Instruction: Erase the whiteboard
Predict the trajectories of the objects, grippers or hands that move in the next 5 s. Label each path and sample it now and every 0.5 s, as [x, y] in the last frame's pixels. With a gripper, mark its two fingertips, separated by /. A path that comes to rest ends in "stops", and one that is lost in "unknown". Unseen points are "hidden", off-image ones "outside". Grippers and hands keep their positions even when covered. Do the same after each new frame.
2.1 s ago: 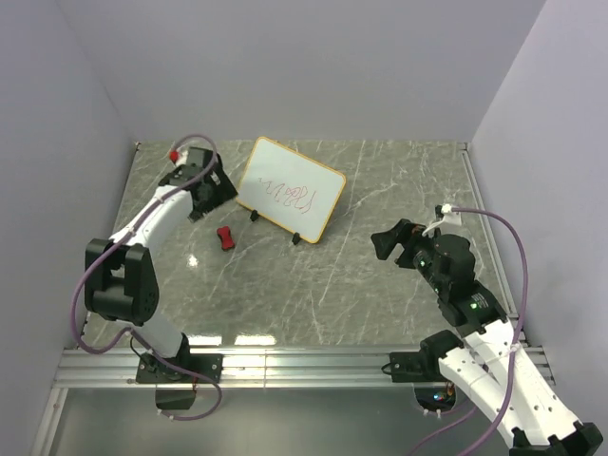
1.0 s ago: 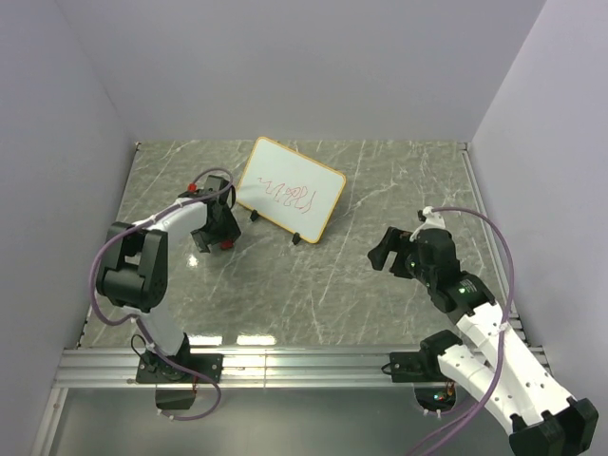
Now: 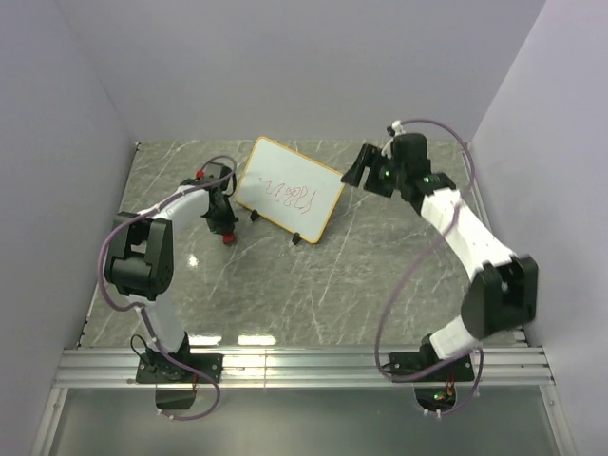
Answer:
red eraser: [227, 234] [283, 199] [310, 202] [285, 209] [289, 207] [310, 213] [284, 203] [305, 185] [280, 173] [280, 179] [311, 181]
robot's left gripper: [229, 232]/[230, 232] [286, 195]/[287, 195] [315, 201]/[316, 200] [282, 208]/[283, 208] [293, 207]/[294, 207] [311, 213]/[312, 213] [281, 205]/[282, 205] [310, 184]/[311, 184] [282, 174]/[283, 174] [277, 180]/[278, 180] [312, 182]/[313, 182]
robot's right gripper: [344, 179]/[365, 186] [331, 174]/[344, 181] [329, 182]/[333, 184] [331, 187]/[335, 189] [332, 191]/[335, 192] [330, 190]/[333, 191] [326, 190]/[329, 191] [328, 192]/[330, 193] [325, 195]/[327, 196] stops

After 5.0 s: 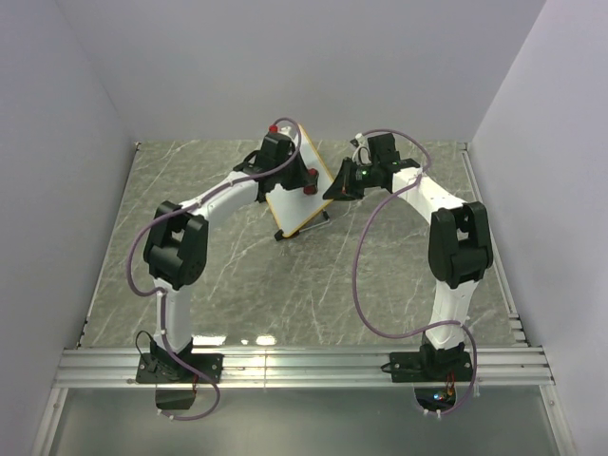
red eraser: [311, 181] [285, 171] [263, 172] [271, 169] [284, 167] [281, 166] [269, 169] [285, 162] [293, 157] [276, 162] [287, 164]
robot's left gripper: [312, 182]/[313, 182] [280, 169]/[281, 169] [266, 173]/[267, 173] [276, 170]/[277, 170] [287, 169]/[288, 169] [282, 167]/[282, 167] [270, 171]/[271, 171] [299, 160]/[300, 160] [295, 157]/[296, 157] [277, 164]/[278, 163] [294, 166]/[294, 166]

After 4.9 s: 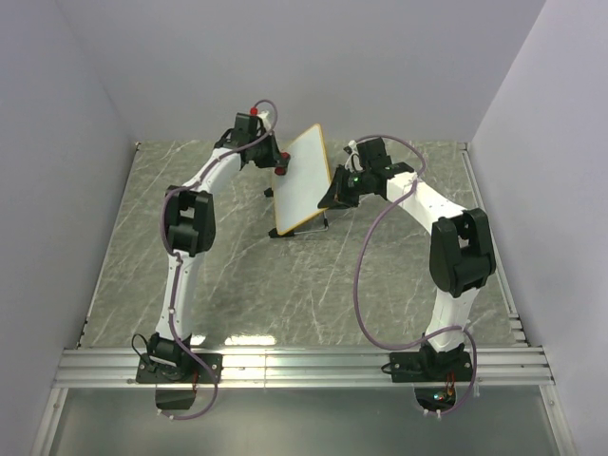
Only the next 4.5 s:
red eraser: [282, 163] [292, 164] [274, 165] [285, 159] [301, 162] [266, 171] [230, 179] [206, 210] [196, 232] [197, 236]
yellow-framed whiteboard: [301, 180] [302, 180] [301, 180] [301, 193] stops
robot's left gripper: [286, 165]/[286, 165] [296, 165]/[297, 165] [276, 166]/[277, 166] [288, 160]/[289, 160] [303, 164]/[304, 164] [267, 175]/[268, 174] [231, 180]/[232, 179] [189, 205]/[195, 200] [177, 249]/[203, 233] [172, 218]/[200, 199]
robot's right gripper: [320, 208]/[320, 208] [321, 209]/[322, 210] [319, 210]/[320, 210] [323, 223]/[324, 223] [323, 224]/[324, 224] [324, 224]/[325, 224] [322, 218]/[324, 219] [315, 207]/[338, 211] [341, 219]/[366, 224] [353, 234]/[377, 236]

